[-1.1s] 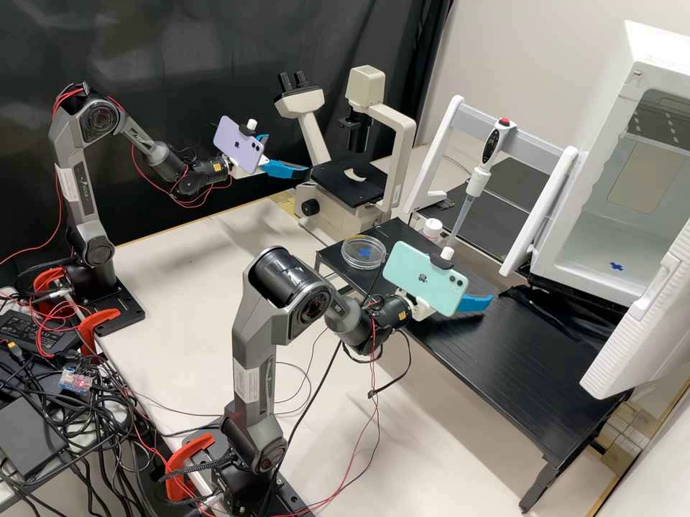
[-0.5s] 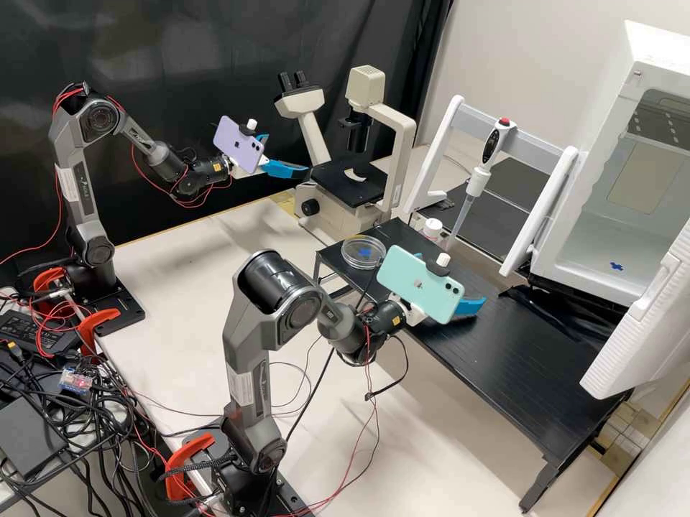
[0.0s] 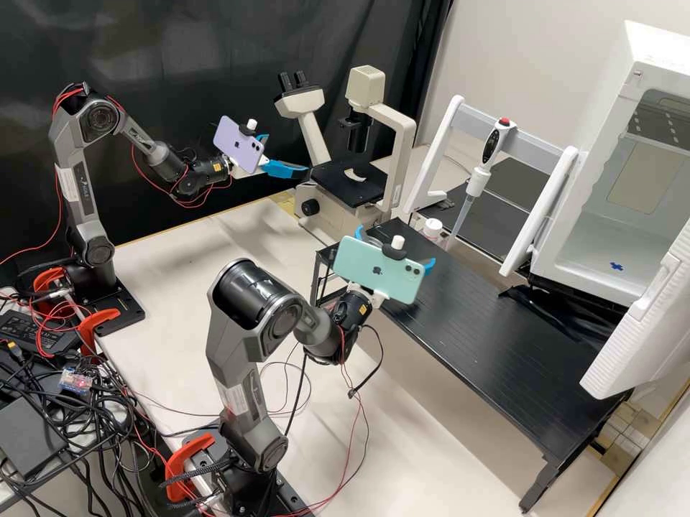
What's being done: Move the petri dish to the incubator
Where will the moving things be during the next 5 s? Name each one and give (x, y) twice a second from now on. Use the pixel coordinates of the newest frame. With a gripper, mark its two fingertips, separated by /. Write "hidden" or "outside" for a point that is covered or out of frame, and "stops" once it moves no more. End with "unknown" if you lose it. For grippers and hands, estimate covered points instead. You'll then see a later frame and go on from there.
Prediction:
clear petri dish: hidden (363, 252) (363, 252) (364, 252) (369, 251) (371, 251) (383, 256) (467, 282) (546, 295) (595, 291) (616, 277)
robot's right gripper: (431, 265)/(368, 234) (387, 259)/(324, 238) (395, 267)/(333, 245) (392, 262)/(353, 248) (394, 260)/(355, 245) (395, 258)/(356, 244) (405, 262)/(366, 247) (486, 296)/(449, 269) (567, 312)/(531, 277) (620, 309)/(584, 273) (635, 290)/(599, 258)

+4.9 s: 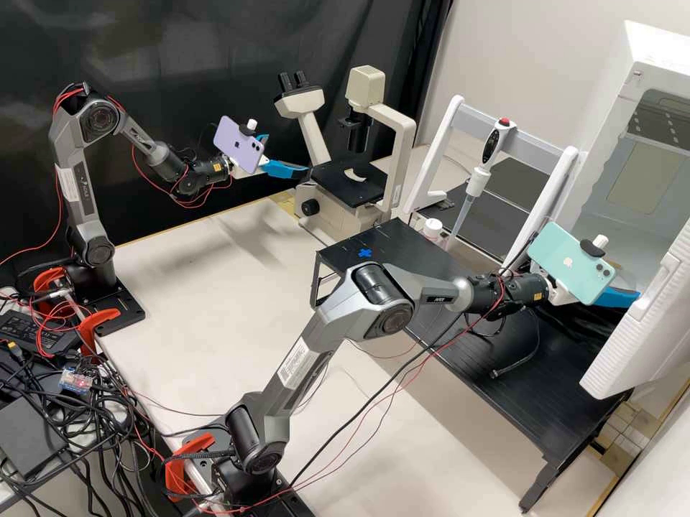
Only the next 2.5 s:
clear petri dish: (613, 279) (626, 270) stops
robot's right gripper: (633, 293)/(597, 261) (644, 291)/(608, 260) (652, 301)/(597, 255) (636, 304)/(580, 258) (621, 331)/(567, 276) (574, 333)/(520, 271)

